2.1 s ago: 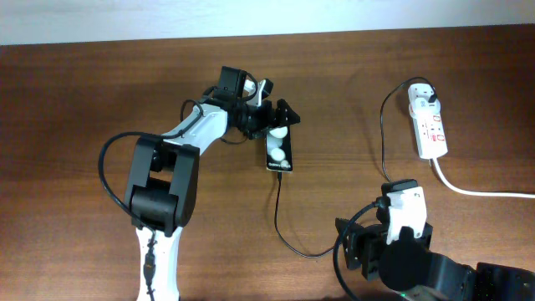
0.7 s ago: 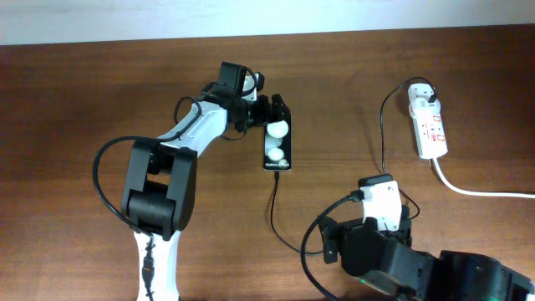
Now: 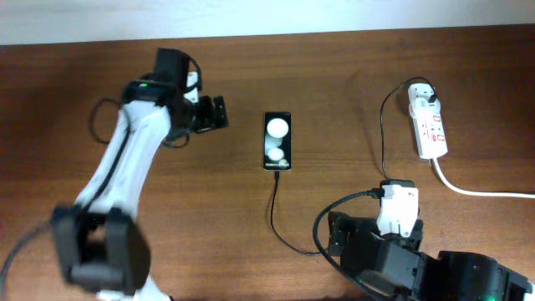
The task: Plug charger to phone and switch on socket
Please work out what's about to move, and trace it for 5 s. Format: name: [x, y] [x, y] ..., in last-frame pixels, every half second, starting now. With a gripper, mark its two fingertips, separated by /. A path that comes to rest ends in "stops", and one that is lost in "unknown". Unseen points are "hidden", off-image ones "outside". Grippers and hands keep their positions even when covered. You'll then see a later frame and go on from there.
robot's left gripper: [187, 129]/[225, 119] [128, 159]/[180, 149] [115, 223]/[169, 212] [93, 283]/[152, 275] [90, 295]/[148, 288] outside outside outside stops
robot's right gripper: [333, 215]/[383, 220] [335, 215]/[384, 223] [330, 216]/[358, 220] [364, 214]/[364, 215] [423, 206]/[423, 206] [439, 187]/[439, 187] [450, 133]/[450, 134] [448, 119]/[448, 120] [442, 119]/[442, 119] [439, 117]/[439, 117] [435, 119]/[435, 119]

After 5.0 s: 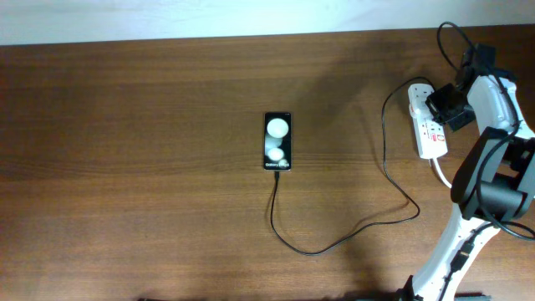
robot's left gripper: outside outside outside outside outside outside [99, 232]/[153, 230] [145, 187]/[188, 185] [147, 193]/[189, 189] [133, 196]/[175, 187] [135, 192]/[181, 191]
robot's right gripper: [435, 119]/[435, 119] [452, 115]/[452, 115] [441, 115]/[441, 115] [435, 118]/[435, 118] [448, 128]/[448, 128] [507, 149]/[507, 150] [501, 185]/[501, 185] [489, 205]/[490, 205] [481, 213]/[481, 213] [485, 236]/[485, 236] [464, 232]/[485, 239]

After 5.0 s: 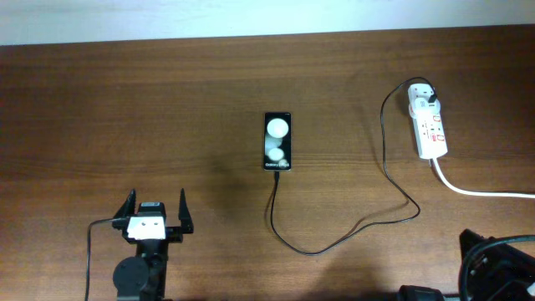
robot's right gripper: [464, 232]/[485, 239] [434, 230]/[496, 238] [393, 194]/[443, 187] [392, 174]/[438, 173] [391, 178]/[433, 181] stops

